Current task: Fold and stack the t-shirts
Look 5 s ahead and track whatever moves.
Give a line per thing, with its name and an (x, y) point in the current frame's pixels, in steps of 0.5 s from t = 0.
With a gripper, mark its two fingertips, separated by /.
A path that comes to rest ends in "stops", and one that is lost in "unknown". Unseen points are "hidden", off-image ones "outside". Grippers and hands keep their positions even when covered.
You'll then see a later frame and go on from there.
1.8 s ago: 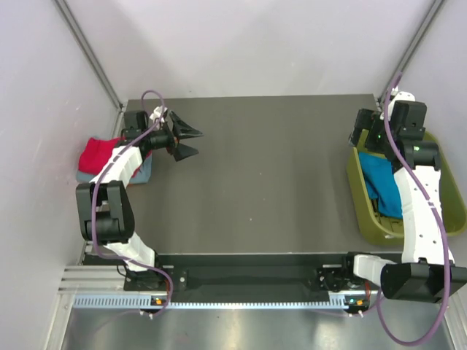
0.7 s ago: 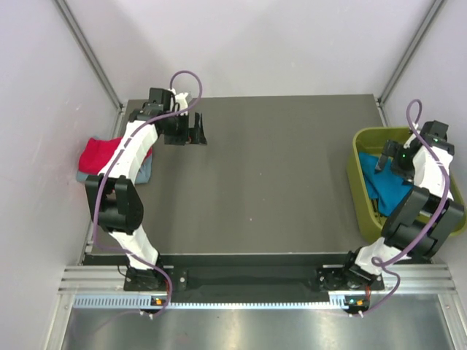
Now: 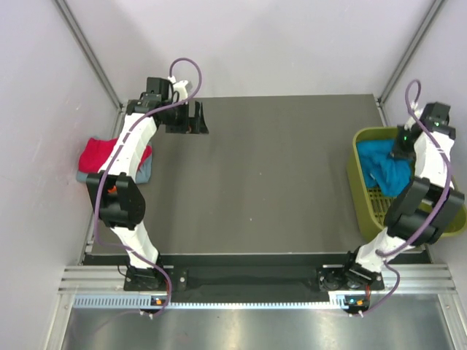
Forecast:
blue t-shirt: (385, 166) (371, 68) (292, 135) (261, 172) (262, 178) (260, 177) (257, 163) (234, 170) (259, 178) (264, 176) (264, 176)
robot's left gripper: (188, 132)/(208, 132) (185, 119)/(200, 111) (190, 133)/(204, 125) (186, 145)/(206, 141) (175, 137)/(195, 135) (171, 140)/(191, 137) (171, 152)/(191, 149) (171, 147)/(192, 142) (208, 159)/(226, 165) (224, 203)/(237, 217) (234, 213)/(246, 227)
robot's right gripper: (390, 158)/(391, 158) (381, 61)/(382, 61) (274, 141)/(274, 141) (272, 151)/(283, 142) (258, 196)/(261, 185) (251, 200)/(251, 200) (242, 128)/(242, 128) (244, 100)/(244, 99) (310, 136)/(310, 135) (307, 120)/(307, 119) (305, 120)/(305, 119)

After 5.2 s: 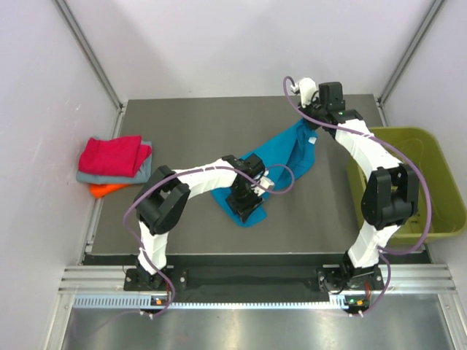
blue t-shirt: (264, 176) (272, 164) (277, 146) (274, 180) (266, 189) (264, 186) (264, 186) (264, 186) (264, 186) (264, 185) (262, 182)
robot's left gripper: (238, 216)/(244, 223) (233, 197)/(233, 197) (200, 150)/(200, 150) (198, 148)/(198, 148) (199, 169)/(199, 169) (201, 140)/(214, 147) (206, 148)/(217, 153) stops
robot's right gripper: (305, 120)/(305, 120) (309, 116)/(310, 116) (323, 102)/(324, 102) (323, 120)/(323, 120) (297, 152)/(297, 152) (307, 153)/(318, 146) (293, 208)/(296, 201) (293, 208)/(295, 201) (295, 208)/(297, 202) (297, 205)/(297, 205) (295, 187)/(295, 186)

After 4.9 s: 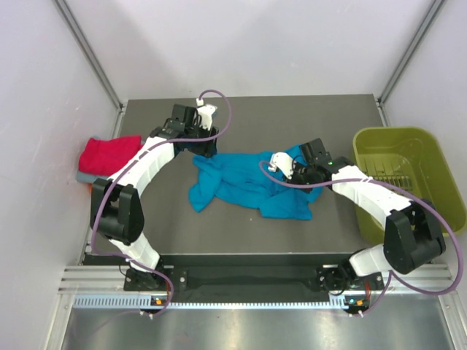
blue t-shirt: (262, 182) (262, 183) (262, 183) (264, 182) (264, 182) (264, 182) (264, 182) (263, 182) (260, 174) (265, 168) (276, 182)
robot's left gripper: (205, 148)/(217, 153) (205, 153)/(216, 157) (206, 153)/(217, 157) (208, 164)/(219, 168) (214, 163)/(219, 165) (212, 161)/(219, 164) (222, 152)/(232, 157) (217, 160)/(217, 160) (192, 123)/(192, 123) (171, 136)/(171, 136) (195, 154)/(195, 154)
robot's right gripper: (295, 186)/(295, 186) (294, 189)/(295, 185) (294, 185)/(294, 185) (298, 135)/(298, 134) (298, 135)/(298, 135) (299, 135)/(299, 134) (301, 137)/(301, 137) (301, 137)/(301, 137) (320, 129)/(320, 129) (347, 105)/(347, 105) (323, 110)/(324, 110)

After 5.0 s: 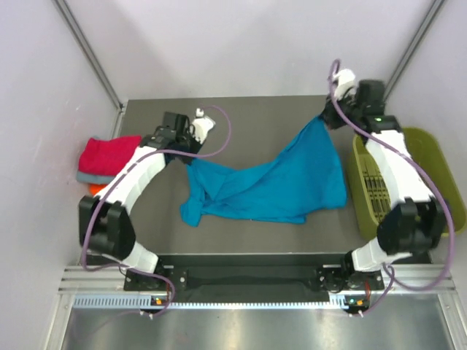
blue t-shirt: (277, 183) (269, 190) (269, 191) (269, 191) (269, 191) (269, 191) (269, 191) (266, 186) (261, 169) (259, 154) (280, 158)
robot's left gripper: (196, 157)/(196, 157) (203, 139)/(210, 144) (222, 171)/(228, 176) (220, 175)/(226, 180) (221, 176)/(224, 178) (219, 174)/(224, 178) (218, 170)/(222, 173) (217, 167)/(217, 167) (186, 100)/(186, 100) (172, 103)/(172, 103) (152, 103)/(152, 103)
robot's right gripper: (320, 116)/(320, 116) (303, 145)/(303, 145) (304, 148)/(304, 147) (304, 152)/(305, 152) (306, 152)/(306, 152) (307, 152)/(307, 152) (307, 152)/(308, 152) (308, 152)/(308, 152) (341, 96)/(341, 96) (352, 80)/(353, 80) (388, 91)/(388, 91)

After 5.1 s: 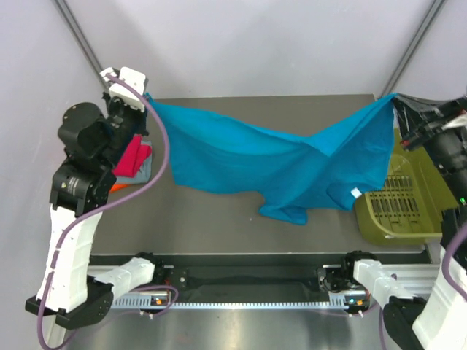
blue t-shirt: (283, 159) (286, 183) (292, 190) (260, 200) (257, 186) (256, 172) (254, 170) (252, 167) (251, 169) (254, 177) (254, 180)
robot's left gripper: (148, 96)/(148, 96) (122, 118)/(122, 118) (148, 117)/(148, 117) (174, 134)/(174, 134) (180, 121)/(180, 121) (177, 110)/(177, 110) (170, 113)/(170, 113) (173, 115)/(173, 115) (173, 121)/(173, 121) (167, 140)/(167, 140) (165, 142)/(165, 142)
robot's right gripper: (396, 91)/(396, 91) (443, 132)/(443, 132) (403, 73)/(403, 73) (332, 109)/(332, 109) (318, 97)/(318, 97) (310, 88)/(310, 88) (306, 87)/(306, 87) (306, 95)/(306, 95) (308, 99)/(308, 99) (306, 114)/(306, 114) (304, 127)/(305, 127)

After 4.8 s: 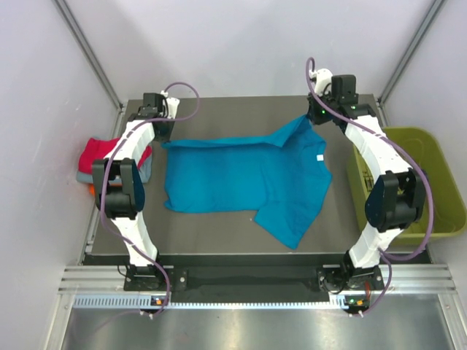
robot's left gripper: (165, 141)/(165, 141) (166, 147)/(166, 147) (157, 158)/(160, 159) (166, 138)/(168, 138) (186, 159)/(188, 159) (186, 169)/(188, 169) (187, 172)/(188, 172) (187, 172)/(189, 172) (189, 172)/(190, 172) (189, 172)/(190, 172) (188, 165)/(189, 165)
robot's right gripper: (307, 117)/(307, 116) (304, 134)/(304, 134) (303, 149)/(305, 148) (295, 127)/(302, 123) (273, 156)/(277, 152) (273, 163)/(276, 160) (275, 169)/(278, 166) (277, 166)/(277, 166) (270, 169)/(270, 169) (265, 168)/(266, 167) (285, 142)/(292, 140)

